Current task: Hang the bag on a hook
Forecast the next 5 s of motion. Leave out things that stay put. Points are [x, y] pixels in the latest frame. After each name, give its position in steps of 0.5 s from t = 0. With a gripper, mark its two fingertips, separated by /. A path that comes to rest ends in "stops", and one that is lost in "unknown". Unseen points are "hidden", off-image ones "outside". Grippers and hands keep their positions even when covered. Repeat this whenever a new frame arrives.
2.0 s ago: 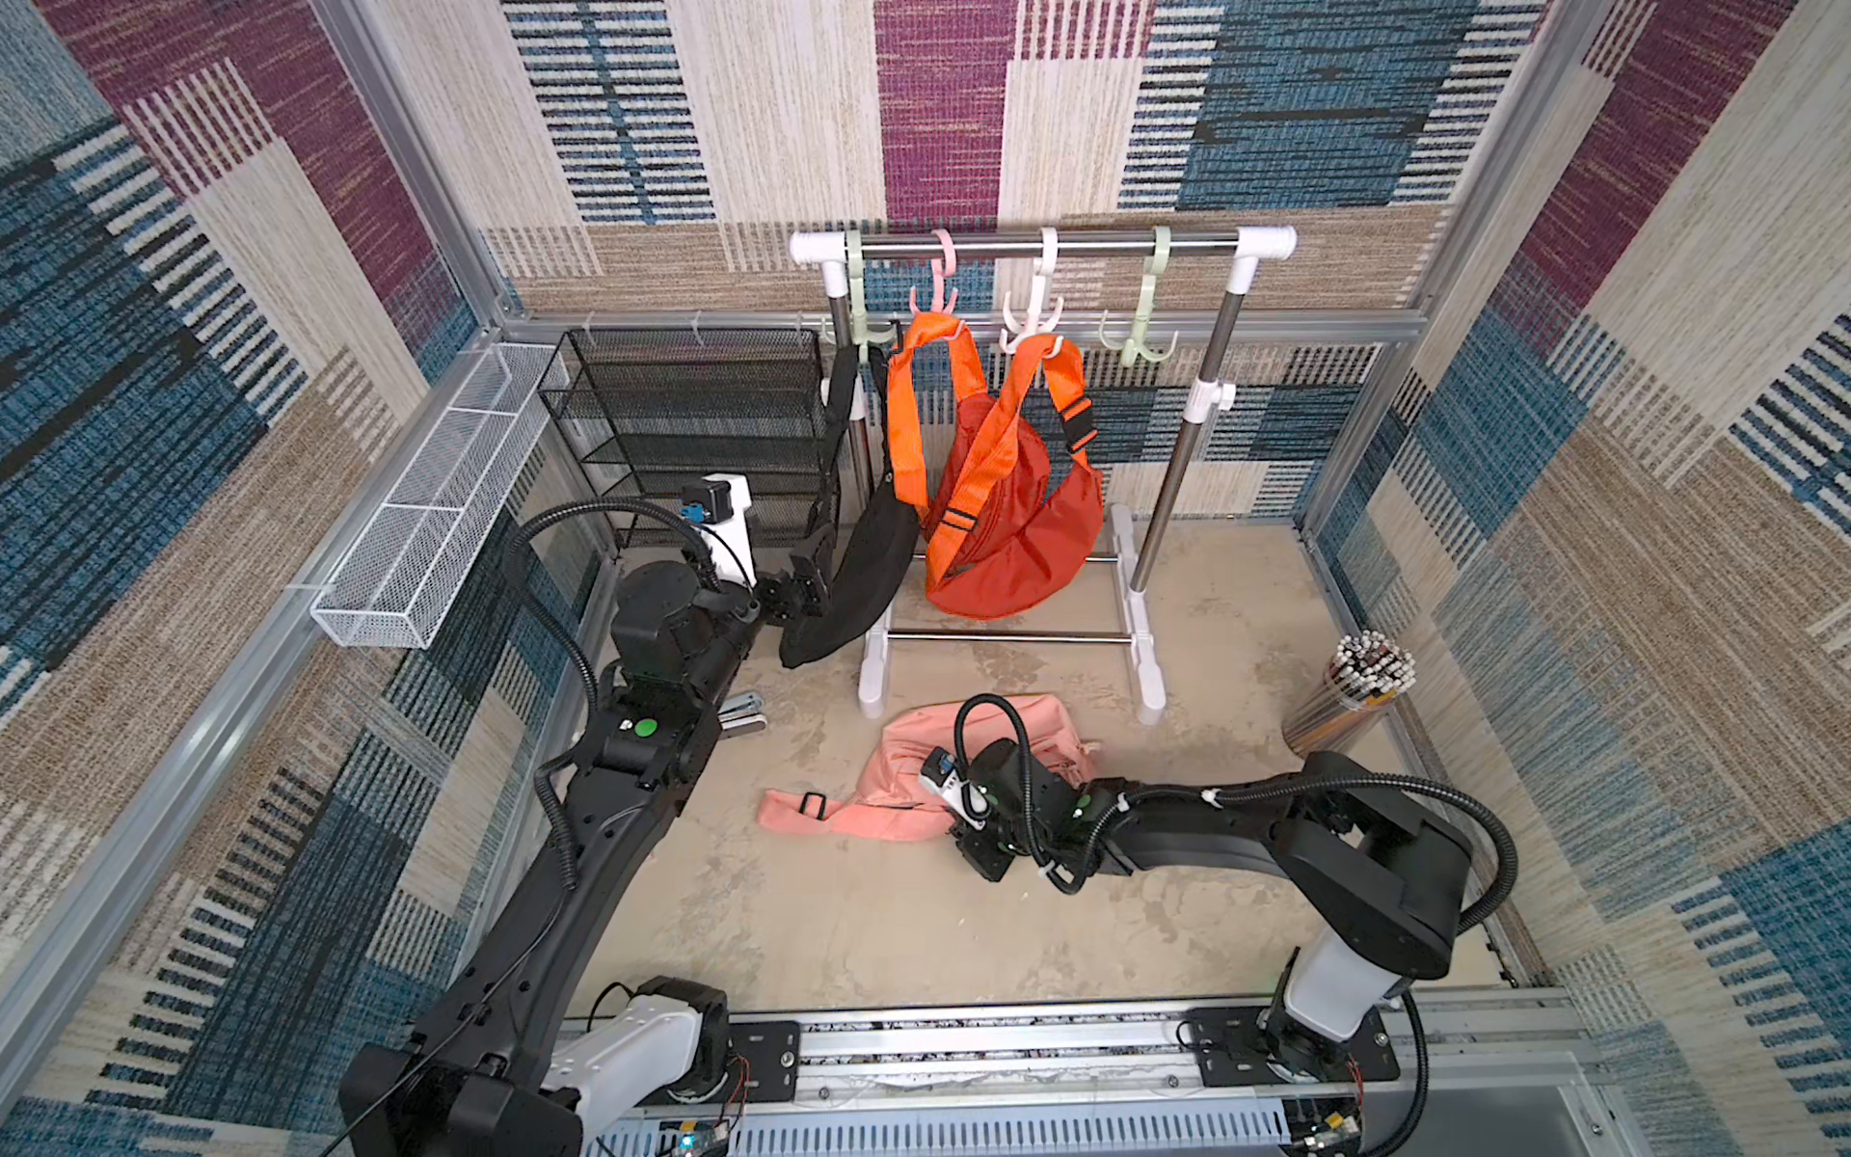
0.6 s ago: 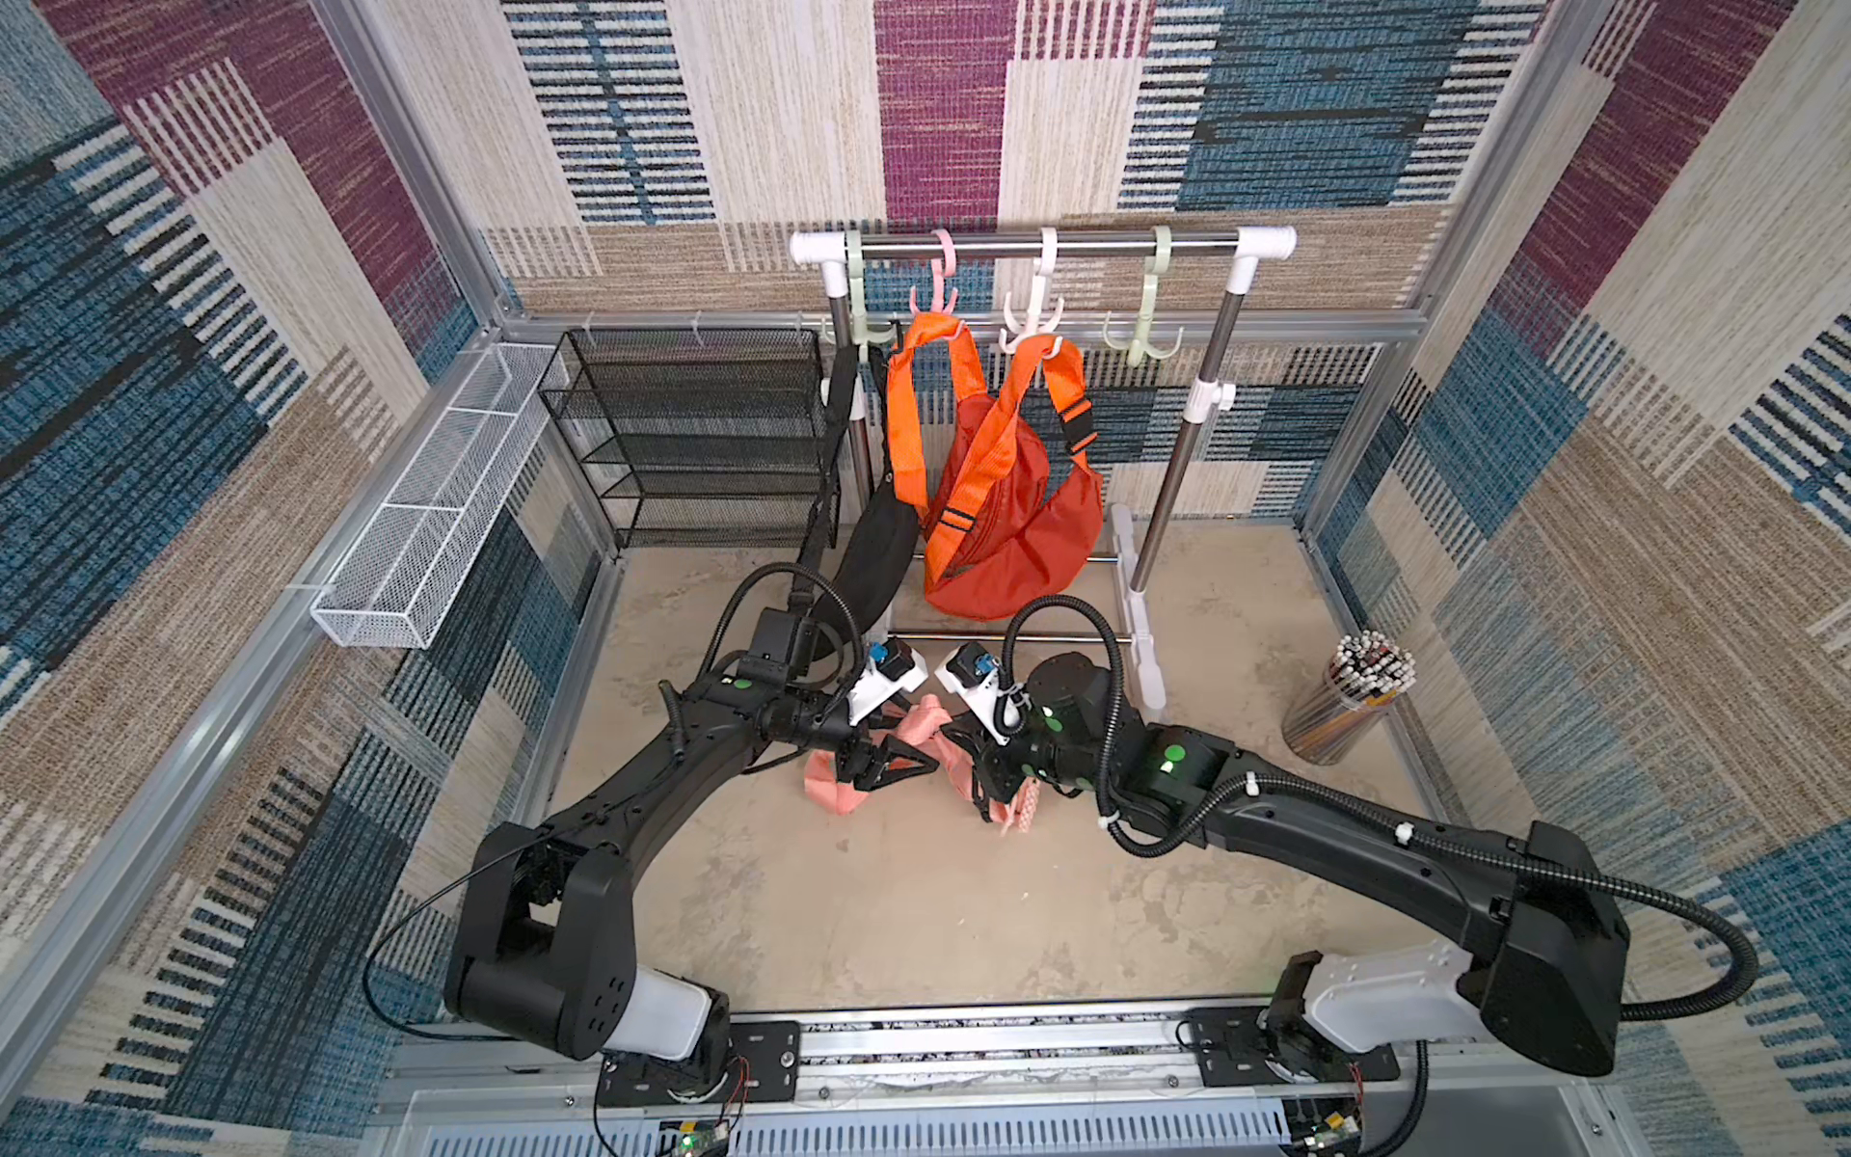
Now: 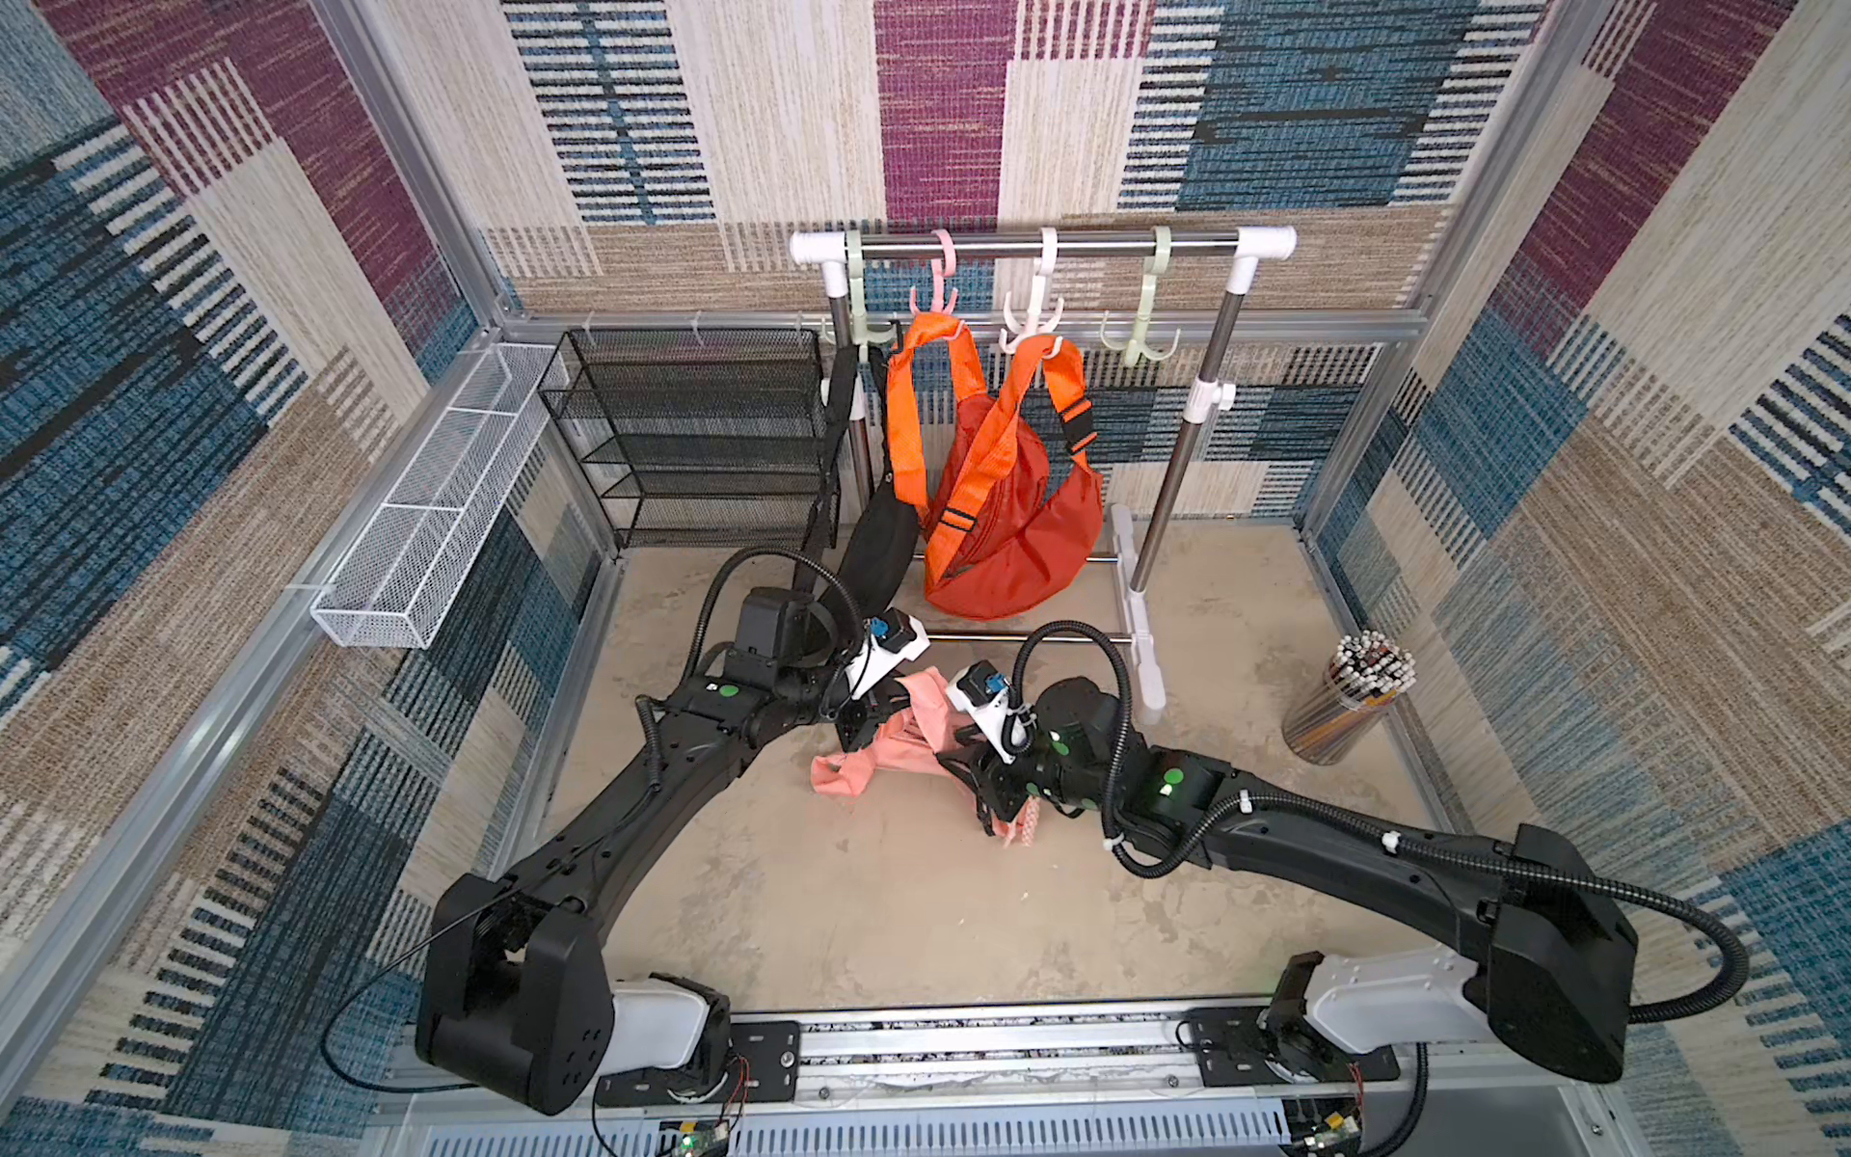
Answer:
pink sling bag: [931, 752] [950, 707] [969, 663] [1079, 593] [1134, 538] [1131, 501] [1128, 504] [1111, 506] [1115, 496] [1119, 505] [1119, 515]
robot's left gripper: [925, 694]/[926, 696] [925, 664]/[926, 666] [981, 581]/[983, 584] [1057, 455]/[1059, 457] [1080, 412]/[1082, 414] [1079, 373]/[1082, 374] [1082, 368]/[1085, 369] [1095, 372]/[1099, 373] [1098, 364]/[1101, 365] [1086, 391]/[1089, 392] [1082, 401]/[1085, 402]
robot's right gripper: [938, 760]/[954, 739] [944, 757]/[947, 755] [1008, 621]/[1009, 621] [1146, 471]/[1148, 471] [1234, 361]/[1236, 361] [1231, 322]/[1233, 322] [1229, 334]/[1231, 334] [1160, 366]/[1162, 366] [1184, 322]/[1186, 322] [1183, 324]/[1185, 324] [1195, 340]/[1197, 340]

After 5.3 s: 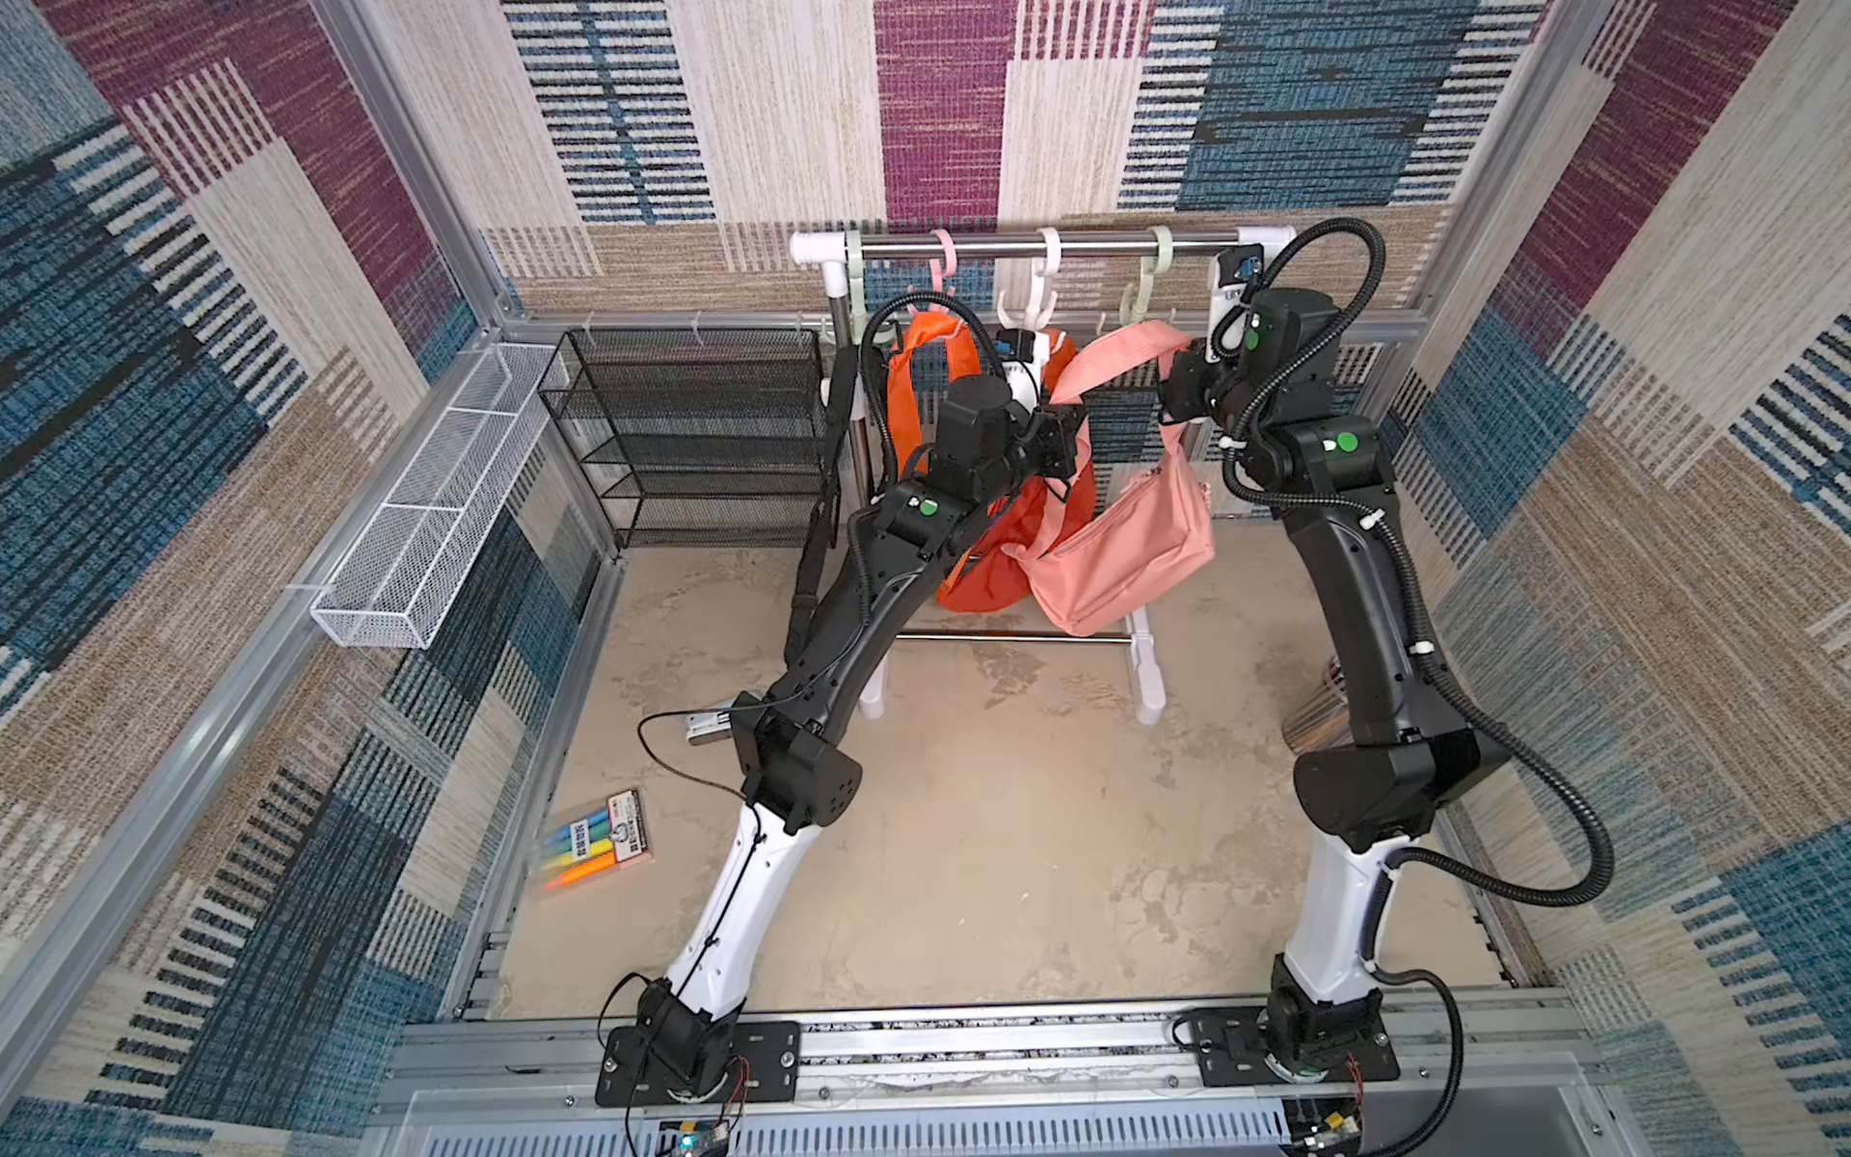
robot's left gripper: [1081, 408]/[1083, 408] [1077, 414]/[1079, 414] [1082, 430]/[1084, 430] [1086, 408]/[1088, 409] [1078, 366]/[1080, 366] stops
robot's right gripper: [1197, 344]/[1198, 344] [1177, 355]/[1179, 355] [1157, 390]/[1158, 390] [1194, 363]/[1196, 363] [1233, 315]/[1235, 315] [1221, 307]/[1223, 307] [1206, 322]/[1208, 322] [1200, 337]/[1202, 337] [1238, 306]/[1240, 306] [1220, 291]/[1222, 291] [1199, 313]/[1200, 314]

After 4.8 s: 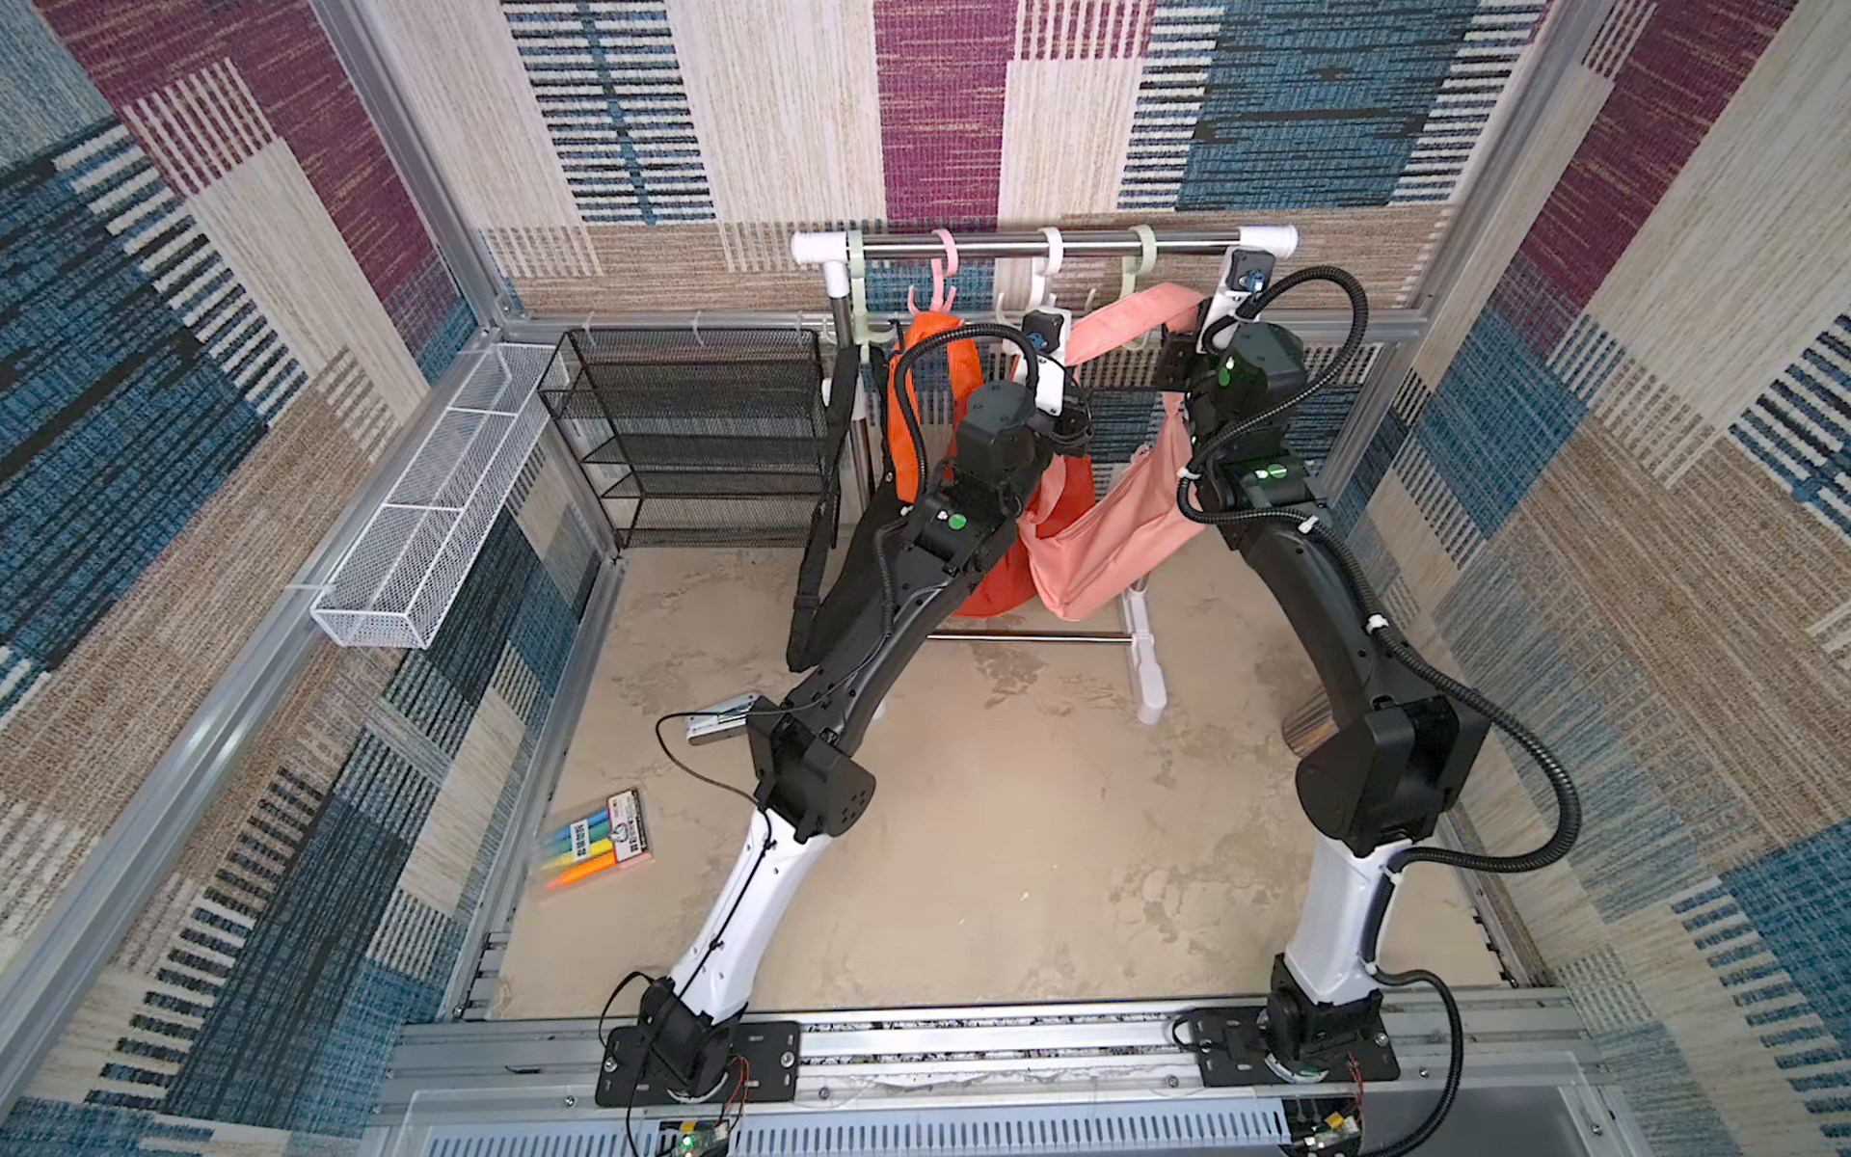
pink sling bag: [1114, 495] [1108, 503] [1096, 503] [1082, 508] [1070, 511] [1065, 519] [1077, 521] [1075, 529] [1078, 527] [1082, 513] [1076, 528]
light green hook: [1125, 298] [1111, 292] [1111, 301] [1099, 298] stops
robot's left gripper: [1068, 356]/[1071, 357] [1073, 362]/[1076, 363] [1095, 369]/[1098, 369] [1087, 372]/[1090, 372] [1079, 391]/[1081, 391] [1084, 402]/[1086, 402] [1079, 421]/[1104, 423] [1057, 441]/[1110, 445] [949, 480]/[1023, 511] [749, 653]/[832, 661] [696, 729]/[774, 722]
robot's right gripper: [1210, 303]/[1212, 303] [1186, 321]/[1187, 321] [1153, 326]/[1154, 326] [1132, 338]/[1133, 337] [1122, 350]/[1124, 350] [1120, 361]/[1121, 361] [1111, 385]/[1149, 380] [1126, 401]/[1205, 391] [1159, 484]/[1243, 475] [1171, 626]/[1251, 623] [1185, 672]/[1260, 673]

